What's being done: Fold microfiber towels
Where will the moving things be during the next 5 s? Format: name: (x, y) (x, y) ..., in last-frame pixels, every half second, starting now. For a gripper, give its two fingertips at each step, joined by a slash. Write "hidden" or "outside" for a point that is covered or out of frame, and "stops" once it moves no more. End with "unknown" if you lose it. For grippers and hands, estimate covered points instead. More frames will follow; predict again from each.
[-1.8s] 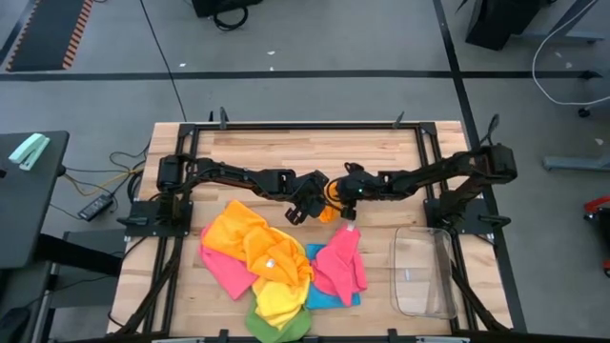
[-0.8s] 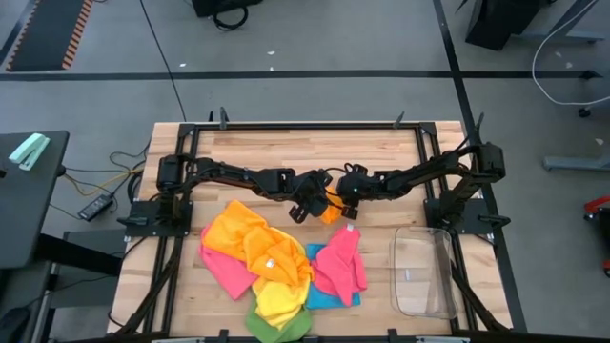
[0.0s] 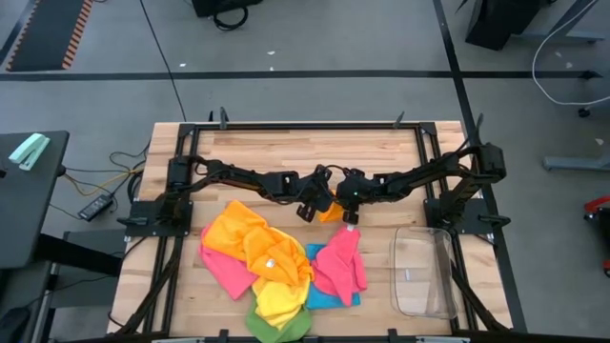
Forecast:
robot's left gripper: (330, 190)/(327, 195) (334, 196)/(331, 202) (330, 196)/(329, 200) (318, 200)/(316, 205) (330, 197)/(329, 202) (317, 198)/(317, 202) (326, 202)/(325, 213) (324, 200)/(322, 213) (320, 200)/(317, 212) (328, 210)/(323, 221) (325, 216)/(322, 222)

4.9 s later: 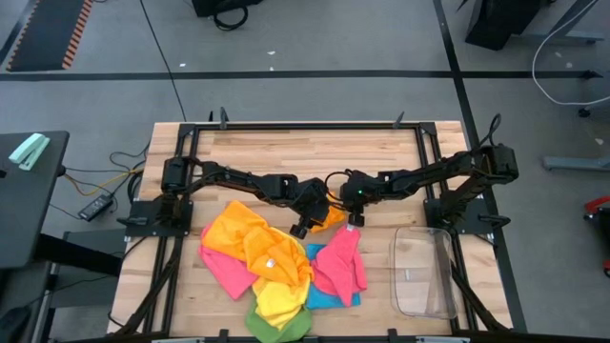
robot's left gripper: (326, 217)/(322, 225) (324, 218)/(324, 218) (332, 210)/(332, 211) (335, 209)/(335, 210) (340, 204)/(340, 205) (338, 208)/(338, 209) (337, 207)/(336, 211) (337, 201)/(334, 214) (336, 195)/(334, 208) stops
robot's right gripper: (340, 207)/(341, 200) (339, 212)/(340, 204) (336, 211)/(337, 204) (339, 212)/(339, 205) (336, 212)/(336, 205) (338, 214)/(338, 206) (344, 212)/(344, 204) (344, 213)/(344, 205) (337, 217)/(337, 209) (334, 218)/(332, 204) (331, 223)/(329, 206)

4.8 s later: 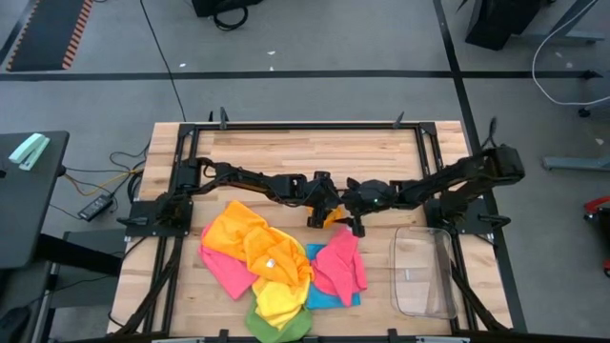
robot's left gripper: (334, 194)/(331, 211) (333, 194)/(331, 211) (335, 191)/(333, 208) (315, 197)/(314, 213) (317, 195)/(317, 212) (324, 194)/(323, 210) (326, 198)/(325, 215) (329, 196)/(329, 213) stops
robot's right gripper: (333, 221)/(331, 205) (328, 221)/(327, 205) (331, 223)/(330, 206) (332, 221)/(331, 205) (332, 217)/(331, 200) (331, 208)/(334, 191) (331, 207)/(334, 191) (338, 212)/(340, 195) (371, 231)/(370, 213) (386, 240)/(385, 222) (361, 219)/(361, 201)

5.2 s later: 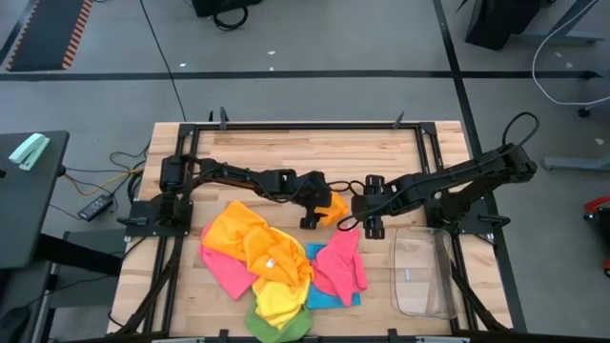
folded orange microfiber towel: (329, 208) (329, 208) (328, 207) (328, 207) (328, 207) (328, 207) (328, 209) (328, 208) (328, 204) (356, 241) (392, 263)
robot's left gripper: (330, 200)/(327, 217) (329, 197)/(326, 214) (319, 189)/(319, 202) (314, 197)/(314, 206) (311, 204)/(311, 211) (304, 207)/(304, 214) (298, 206)/(298, 213) (294, 216)/(294, 223) (289, 228)/(289, 234) stops
robot's right gripper: (361, 219)/(361, 201) (346, 214)/(350, 198) (339, 203)/(346, 192) (337, 204)/(343, 193) (337, 205)/(345, 195) (331, 204)/(340, 194) (332, 216)/(342, 207) (333, 210)/(335, 207) (335, 205)/(336, 204) (354, 240)/(355, 239) (401, 267)/(402, 264)

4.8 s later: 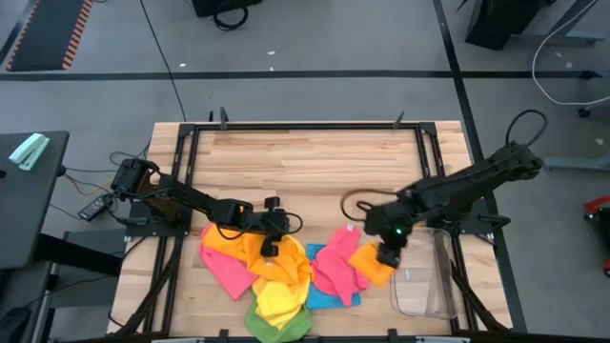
folded orange microfiber towel: (374, 263) (420, 262) (419, 280) (417, 289) (417, 297) (419, 299) (420, 299) (420, 298) (420, 298) (422, 299) (428, 303)
robot's right gripper: (384, 264)/(385, 262) (430, 261)/(431, 259) (428, 276)/(428, 273) (425, 286)/(424, 283) (422, 294)/(421, 290) (431, 301)/(427, 288) (436, 293)/(433, 279) (425, 291)/(424, 277) (418, 299)/(416, 288) (423, 304)/(423, 303) (434, 314)/(434, 313)

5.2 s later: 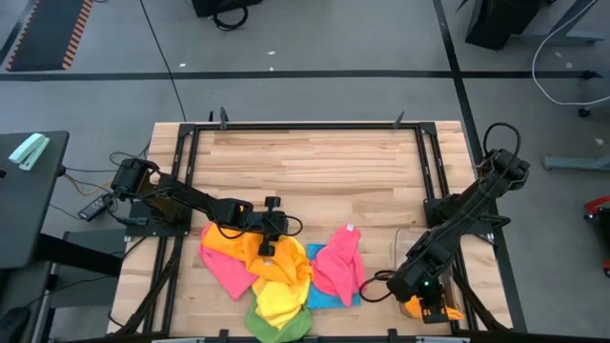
folded orange microfiber towel: (430, 305) (424, 302) (418, 298) (417, 296) (417, 296) (417, 296) (417, 296) (418, 297) (419, 302) (420, 307) (420, 308)
robot's right gripper: (438, 317)/(438, 317) (421, 296)/(420, 296) (414, 288)/(414, 286) (411, 291)/(410, 282) (418, 276)/(417, 267) (412, 275)/(410, 269) (410, 290)/(409, 286) (409, 270)/(409, 267) (411, 283)/(410, 280) (422, 286)/(422, 283) (411, 277)/(411, 274)

